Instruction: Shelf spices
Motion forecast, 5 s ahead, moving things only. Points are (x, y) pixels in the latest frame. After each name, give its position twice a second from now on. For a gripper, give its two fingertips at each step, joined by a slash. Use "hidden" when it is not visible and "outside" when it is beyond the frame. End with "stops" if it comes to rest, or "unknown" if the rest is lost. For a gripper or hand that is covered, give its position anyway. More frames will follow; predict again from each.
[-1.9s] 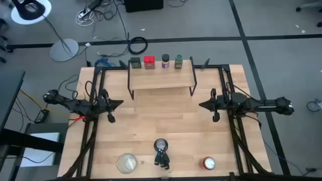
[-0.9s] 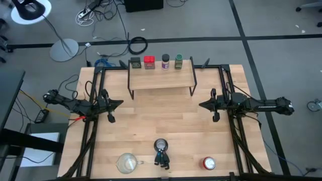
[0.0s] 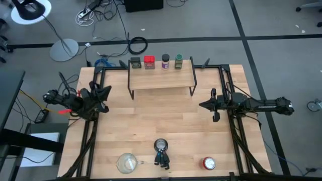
robot's left gripper: (111, 87)/(111, 87) (111, 87)/(111, 87) (119, 77)/(120, 78) (137, 66)/(141, 71) (138, 49)/(143, 55) (135, 54)/(137, 61) (129, 46)/(132, 53) (133, 47)/(136, 56) (134, 53)/(136, 63) (136, 57)/(137, 67) (136, 62)/(137, 66)
robot's right gripper: (199, 104)/(199, 104) (199, 104)/(199, 104) (199, 103)/(199, 103) (208, 94)/(208, 94) (223, 80)/(223, 80) (211, 71)/(211, 71) (207, 65)/(207, 65) (205, 61)/(206, 60) (204, 64)/(205, 60) stops

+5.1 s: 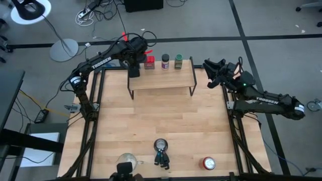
dark green spice tin: hidden (141, 68) hidden hidden hidden hidden hidden hidden hidden (140, 117) (140, 117)
robot's left gripper: (136, 63)/(136, 66) (141, 66)/(142, 70) (145, 92)/(145, 96) (143, 112)/(143, 116) (138, 114)/(138, 118) (137, 114)/(137, 118) (137, 114)/(137, 118) (140, 112)/(140, 119) (138, 112)/(139, 119) (143, 95)/(144, 103) (140, 64)/(145, 72)

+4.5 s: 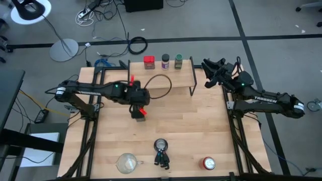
red spice tin: (149, 62) (149, 62) (149, 62) (149, 62) (149, 62) (150, 63) (151, 65) (152, 66) (155, 70) (162, 93) (159, 112)
robot's left gripper: (143, 95)/(144, 103) (140, 64)/(145, 72) (142, 61)/(146, 69) (146, 51)/(150, 63) (146, 52)/(150, 63) (148, 54)/(151, 65) (147, 56)/(150, 65) (147, 61)/(149, 67) (152, 65)/(153, 71) (159, 87)/(160, 95) (157, 106)/(158, 112)
robot's right gripper: (202, 63)/(204, 60) (202, 64)/(205, 59) (204, 64)/(208, 56) (205, 63)/(210, 54) stops

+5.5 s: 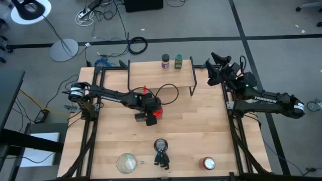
robot's left gripper: (155, 108)/(156, 114) (155, 108)/(157, 115) (156, 106)/(159, 115) (160, 89)/(163, 98) (157, 60)/(163, 70) (157, 51)/(164, 61) (160, 52)/(167, 62) (159, 52)/(166, 60) (163, 53)/(170, 61) (167, 53)/(173, 59) (169, 54)/(173, 58)

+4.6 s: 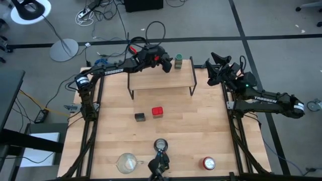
robot's left gripper: (167, 53)/(172, 58) (170, 54)/(174, 58) (178, 71)/(182, 77) (190, 97)/(193, 103) (189, 101)/(193, 106) (186, 103)/(190, 107) (181, 102)/(186, 106) (181, 102)/(186, 107) (177, 96)/(187, 105) (151, 71)/(163, 80) (138, 70)/(149, 78)
robot's right gripper: (207, 61)/(212, 53) (207, 61)/(212, 53) (207, 61)/(212, 53) (207, 61)/(212, 53) (207, 61)/(212, 53) (207, 61)/(212, 53) (207, 61)/(212, 53) (207, 61)/(212, 53) (207, 61)/(212, 53) (195, 65)/(201, 56) (179, 65)/(186, 57)

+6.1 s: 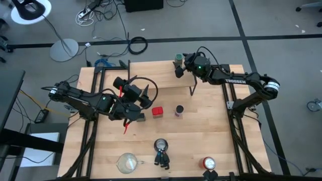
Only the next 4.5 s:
green-capped spice jar: (179, 62) (178, 62) (177, 63) (174, 63) stops
robot's right gripper: (173, 62)/(182, 54) (173, 62)/(181, 56) (173, 63)/(180, 57) (173, 63)/(178, 59) (173, 67)/(175, 65) (168, 75)/(173, 67) (168, 68)/(176, 58) (171, 60)/(178, 52) (170, 61)/(177, 52) (169, 63)/(177, 55)

